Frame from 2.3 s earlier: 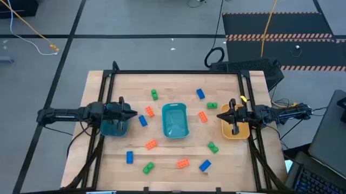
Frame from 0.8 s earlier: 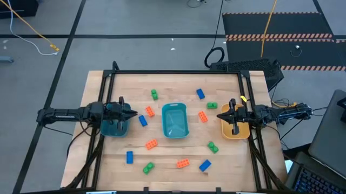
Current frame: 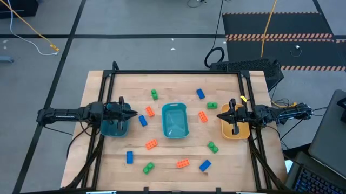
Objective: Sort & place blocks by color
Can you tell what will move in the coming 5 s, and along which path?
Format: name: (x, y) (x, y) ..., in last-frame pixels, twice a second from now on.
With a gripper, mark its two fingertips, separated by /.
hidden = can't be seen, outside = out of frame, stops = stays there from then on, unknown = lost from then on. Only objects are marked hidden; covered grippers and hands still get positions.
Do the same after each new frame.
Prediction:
robot's left gripper: (138, 113)/(138, 115) (138, 113)/(138, 115) (138, 113)/(138, 115) (138, 113)/(138, 115) (135, 109)/(135, 111) (132, 100)/(132, 102) (138, 88)/(140, 90) (143, 80)/(148, 91) (143, 80)/(149, 90) (147, 80)/(152, 88) (148, 82)/(153, 90)
robot's right gripper: (217, 117)/(217, 117) (217, 117)/(217, 117) (217, 117)/(217, 117) (218, 115)/(218, 115) (221, 106)/(221, 106) (219, 100)/(223, 91) (209, 95)/(212, 86) (209, 102)/(210, 93) (210, 109)/(212, 99) (211, 110)/(212, 102) (211, 108)/(212, 104)

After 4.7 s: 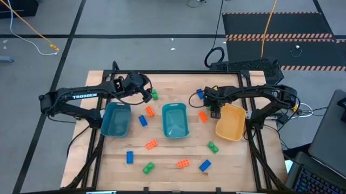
green block: (211, 106) (209, 101) (193, 98) (181, 106) (179, 109) (181, 120) stops
blue block: (201, 94) (201, 94) hidden hidden hidden hidden (201, 94) (201, 94) hidden hidden (224, 105)
robot's right gripper: (211, 108)/(212, 105) (208, 104)/(209, 100) (194, 100)/(194, 96) (181, 109)/(181, 104) (179, 111)/(179, 106) (179, 110)/(180, 98) (197, 93)/(204, 86) (197, 98)/(204, 92) (199, 98)/(201, 95) (206, 99)/(208, 95) (228, 110)/(231, 107)

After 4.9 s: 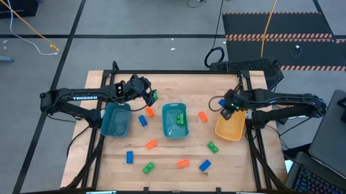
blue block: (223, 103) (227, 110) (226, 126) stops
orange block: (150, 112) (150, 112) (150, 112) (150, 112) (150, 112) (150, 112) (150, 112) (149, 112) (145, 107) (142, 104) (142, 104)
robot's left gripper: (151, 83)/(156, 90) (152, 85)/(157, 92) (149, 96)/(153, 104) (149, 108)/(148, 116) (147, 107)/(144, 116) (150, 107)/(146, 116) (152, 108)/(148, 116) (151, 109)/(147, 116) (147, 107)/(147, 107) (138, 102)/(138, 102) (138, 99)/(140, 105)
robot's right gripper: (224, 107)/(227, 104) (228, 114)/(234, 109) (226, 115)/(235, 106) (207, 89)/(216, 79) (206, 87)/(215, 76) (207, 88)/(216, 77) stops

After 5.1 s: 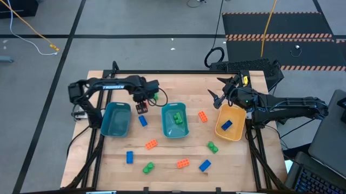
orange block: (142, 103) (142, 106) (142, 102) (127, 104) (118, 113) (117, 121) (116, 127) stops
robot's left gripper: (139, 99)/(141, 107) (143, 101)/(144, 108) (142, 103)/(143, 107) (129, 98)/(131, 102) (114, 105)/(118, 111) (123, 100)/(127, 112) (141, 111)/(139, 120) (146, 114)/(141, 123) (146, 118)/(141, 125) (145, 116)/(142, 119) (172, 105)/(172, 109)

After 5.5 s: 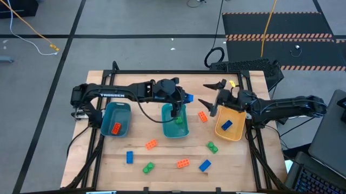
blue block: (189, 98) (194, 94) (194, 98) (196, 98) (210, 94) (221, 102) (229, 113) (222, 122) stops
green block: hidden hidden hidden hidden (155, 95) (155, 95) (155, 95) (155, 95) (155, 95) (153, 95) (147, 96)
robot's left gripper: (189, 96)/(189, 101) (195, 91)/(195, 97) (195, 95)/(195, 101) (190, 91)/(190, 98) (173, 74)/(177, 84) (159, 72)/(163, 78) (158, 75)/(161, 80) (156, 76)/(160, 81) (151, 81)/(155, 85) (149, 87)/(155, 93) (142, 83)/(146, 89)
robot's right gripper: (199, 98)/(203, 85) (193, 104)/(196, 89) (193, 100)/(194, 95) (196, 98)/(197, 93) (210, 95)/(212, 91) (220, 102)/(222, 99) (227, 112)/(230, 108) (222, 111)/(226, 103) (208, 103)/(211, 94) stops

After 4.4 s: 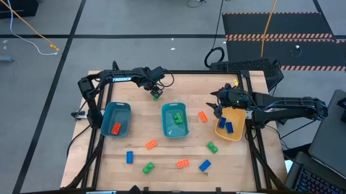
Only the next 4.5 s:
green block: (155, 95) (148, 95) (141, 96) hidden hidden hidden hidden hidden hidden hidden
robot's left gripper: (149, 86)/(154, 91) (143, 85)/(147, 92) (142, 87)/(147, 93) (141, 91)/(138, 97) (139, 92)/(134, 98) (143, 92)/(138, 97) (143, 93)/(140, 96) (143, 94)/(141, 96) (163, 99)/(162, 101) (172, 112)/(170, 117)

